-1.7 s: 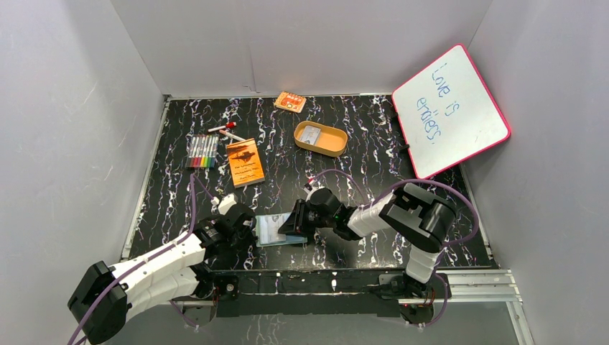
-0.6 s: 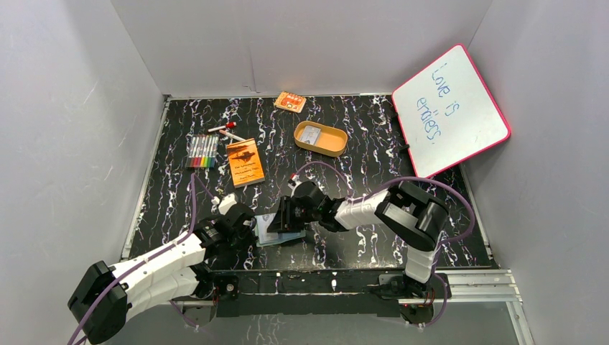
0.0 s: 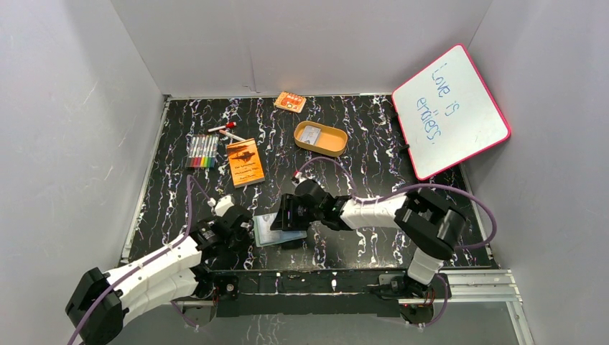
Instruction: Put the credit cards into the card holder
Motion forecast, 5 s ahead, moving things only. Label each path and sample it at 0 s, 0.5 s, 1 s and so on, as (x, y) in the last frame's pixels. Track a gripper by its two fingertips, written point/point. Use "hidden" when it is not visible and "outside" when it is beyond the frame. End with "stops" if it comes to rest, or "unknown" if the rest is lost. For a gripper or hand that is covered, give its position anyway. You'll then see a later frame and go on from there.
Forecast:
robot's left gripper: (249, 241)/(252, 239) (241, 224)/(262, 214) (242, 206)/(267, 199) stops
robot's right gripper: (271, 227)/(283, 228) (300, 186)/(312, 189) (326, 128)/(336, 134) (314, 132)/(325, 138) (312, 133)/(321, 138) (315, 135)/(321, 138) (319, 139)/(324, 141) (318, 140)/(324, 143) (316, 135)/(327, 141) (310, 129)/(320, 135) (320, 137)/(329, 143)

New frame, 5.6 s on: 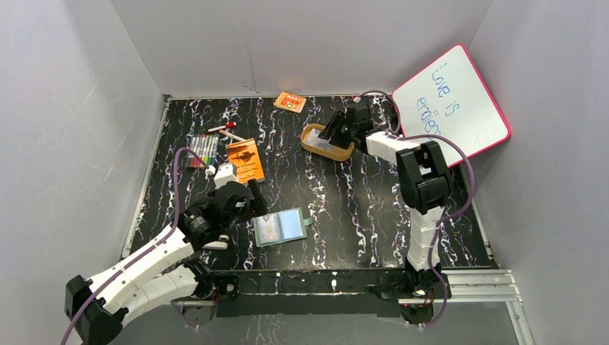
silver credit card: (324, 141) (323, 141) (323, 141) (323, 141) (323, 141) (323, 141) (327, 141) (333, 140) (339, 137) (317, 123) (338, 126)
robot's left gripper: (238, 209)/(265, 202) (239, 209)/(265, 202) (239, 209)/(265, 202) (239, 209)/(265, 202) (238, 208)/(265, 201) (238, 208)/(265, 201) (239, 208)/(265, 201) (238, 208)/(265, 201) (237, 206)/(264, 199) (242, 161)/(267, 151) (290, 133)/(304, 117)
robot's right gripper: (320, 136)/(330, 142) (310, 132)/(320, 137) (318, 137)/(328, 143) (318, 137)/(330, 141) (315, 136)/(329, 139) (319, 138)/(326, 139) (328, 138)/(329, 138) (334, 138)/(334, 138) (338, 134)/(338, 134) (323, 116)/(323, 116) (343, 132)/(343, 132)

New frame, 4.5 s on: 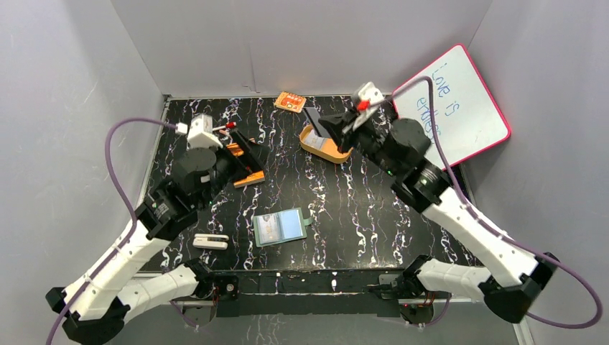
silver credit card: (316, 122) (340, 127) (339, 130) (339, 132) (340, 131) (316, 156) (292, 216) (295, 228) (295, 225) (299, 220) (308, 210)
robot's left gripper: (244, 158)/(269, 147) (291, 133)/(304, 117) (313, 136)/(322, 118) (328, 129)/(331, 122) (328, 127)/(329, 125) (308, 144)/(309, 144) (284, 210)/(284, 212) (293, 219)/(293, 221) (295, 217)/(295, 219) (297, 213)/(297, 218) (245, 187)/(268, 199)
robot's right gripper: (321, 117)/(321, 117) (344, 133)/(344, 133) (342, 136)/(342, 136) (338, 138)/(338, 138) (334, 144)/(336, 139) (327, 168)/(340, 125) (307, 206)/(304, 176) (302, 214)/(301, 207) (301, 222)/(301, 214) (300, 219)/(300, 219) (312, 207)/(312, 207)

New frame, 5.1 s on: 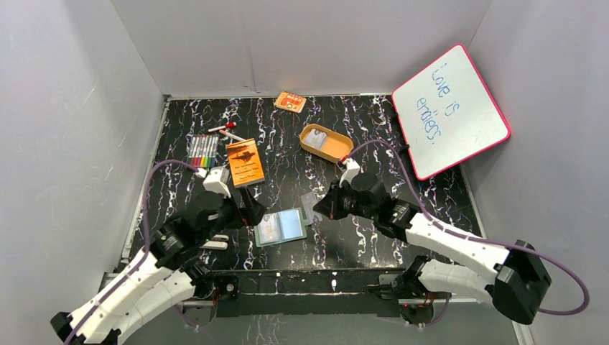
silver credit card: (311, 208) (306, 213) (306, 216) (306, 220) (305, 223) (301, 222) (297, 222) (295, 222) stops
robot's left gripper: (241, 209)/(266, 207) (241, 231)/(262, 221) (250, 231)/(260, 227) (253, 230)/(260, 227) (256, 229)/(261, 227) (256, 229)/(261, 227) (252, 215)/(270, 209) (270, 217)/(287, 213) (271, 220)/(288, 216) (274, 221)/(276, 220) (258, 226)/(260, 226)
robot's right gripper: (314, 207)/(314, 207) (309, 212)/(309, 212) (308, 215)/(308, 215) (310, 220)/(310, 220) (307, 222)/(307, 222) (301, 220)/(301, 220) (297, 220)/(297, 220) stops

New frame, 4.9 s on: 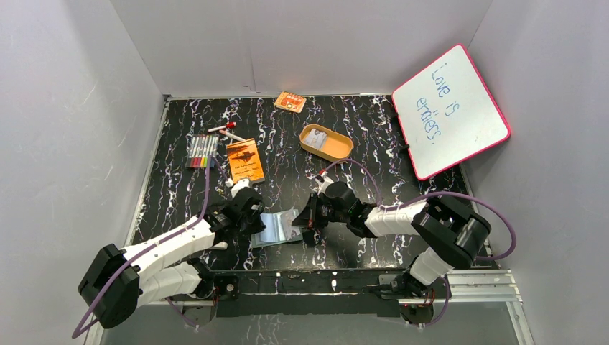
silver credit card: (292, 225) (291, 225) (283, 223) (281, 226) (277, 225) (275, 226) (273, 227) (270, 228) (266, 231) (263, 231) (261, 232)
robot's left gripper: (261, 225)/(263, 225) (247, 228)/(264, 222) (241, 231)/(256, 226) (243, 233)/(252, 229) (244, 233)/(253, 229) (245, 233)/(253, 229) (245, 233)/(253, 229) (245, 234)/(253, 229) (238, 239)/(253, 231) stops
robot's right gripper: (293, 222)/(293, 222) (294, 222)/(294, 222) (286, 220)/(286, 220) (281, 225)/(281, 225) (278, 224)/(278, 224) (277, 223)/(277, 223) (277, 223)/(277, 223) (272, 226)/(272, 226) (268, 228)/(273, 231) (266, 230)/(271, 231) (263, 233)/(269, 234)

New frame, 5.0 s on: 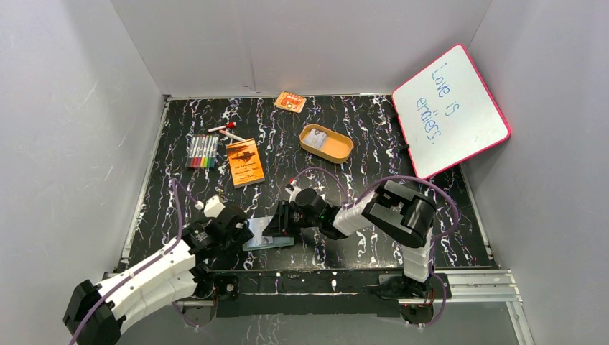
green card holder: (268, 233) (269, 233) (272, 232) (274, 231) (275, 230) (275, 230) (277, 229) (289, 224) (300, 226) stops
silver credit card: (261, 232) (261, 232) (262, 231) (263, 230) (264, 230) (264, 230) (266, 230) (281, 225) (296, 224) hidden hidden
robot's left gripper: (237, 241)/(250, 233) (236, 239)/(251, 228) (245, 237)/(256, 226) (248, 236)/(259, 225) (246, 237)/(258, 226) (246, 237)/(258, 226) (249, 236)/(262, 226) (270, 231)/(280, 225) (288, 224)/(297, 220) (269, 220)/(284, 211) (251, 228)/(269, 217)
robot's right gripper: (263, 232)/(269, 234) (263, 232)/(270, 233) (264, 233)/(272, 234) (261, 232)/(269, 232) (269, 225)/(281, 224) (300, 216)/(312, 216) (307, 221)/(309, 221) (314, 210)/(314, 210) (303, 215)/(303, 215) (299, 215)/(299, 215) (279, 216)/(297, 213)

